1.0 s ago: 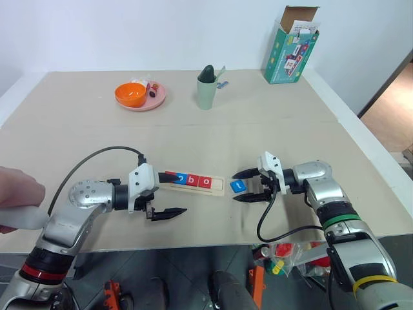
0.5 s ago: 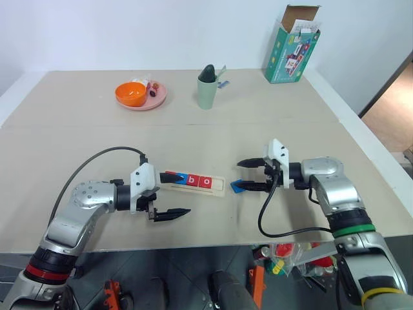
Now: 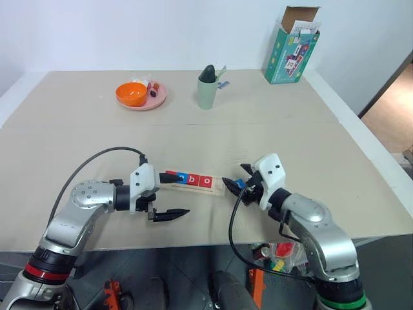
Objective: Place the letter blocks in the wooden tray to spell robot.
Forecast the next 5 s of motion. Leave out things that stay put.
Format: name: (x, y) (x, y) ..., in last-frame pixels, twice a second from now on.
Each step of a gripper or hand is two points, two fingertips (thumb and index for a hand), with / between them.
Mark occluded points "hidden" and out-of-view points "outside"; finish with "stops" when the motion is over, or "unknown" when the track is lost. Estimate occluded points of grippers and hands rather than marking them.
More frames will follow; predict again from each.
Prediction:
blue letter t block: (238, 186) (238, 186) (238, 186) (238, 186) (240, 184) (241, 181) (240, 180) (240, 180) (240, 180) (238, 178) (225, 172)
left gripper: (183, 178)/(190, 211) (184, 179)/(190, 211) (184, 181)/(190, 212) (183, 183)/(189, 214) (183, 183)/(189, 214) (183, 183)/(188, 214) (182, 183)/(188, 214) (183, 184)/(188, 214) (180, 186)/(185, 217) (179, 185)/(185, 215) (176, 181)/(183, 211)
right gripper: (240, 165)/(221, 178) (244, 177)/(227, 183) (244, 183)/(228, 189) (245, 183)/(231, 190) (246, 180)/(233, 186) (247, 174)/(234, 180) (252, 167)/(240, 165) (237, 163)/(234, 187) (238, 168)/(238, 191) (233, 171)/(232, 184) (220, 165)/(218, 177)
human hand on the left: outside outside outside outside outside outside outside (28, 177)/(5, 207) (45, 173)/(24, 202) (50, 180)/(29, 208) outside

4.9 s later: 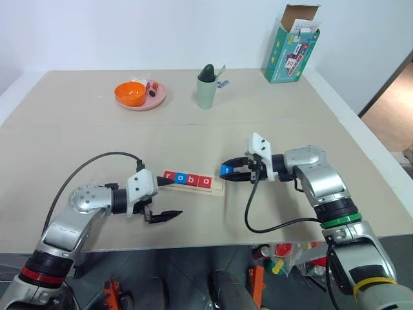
blue letter t block: (226, 170) (220, 176) (216, 180) (218, 181) (218, 181) (215, 181) (215, 179) (214, 181) stops
right gripper: (221, 164)/(219, 176) (215, 169)/(213, 182) (210, 173)/(208, 185) (213, 175)/(210, 187) (212, 175)/(210, 187) (210, 175)/(207, 187) (210, 173)/(208, 185) (209, 174)/(206, 187) (209, 175)/(206, 187) (209, 176)/(206, 187) (210, 170)/(203, 192)

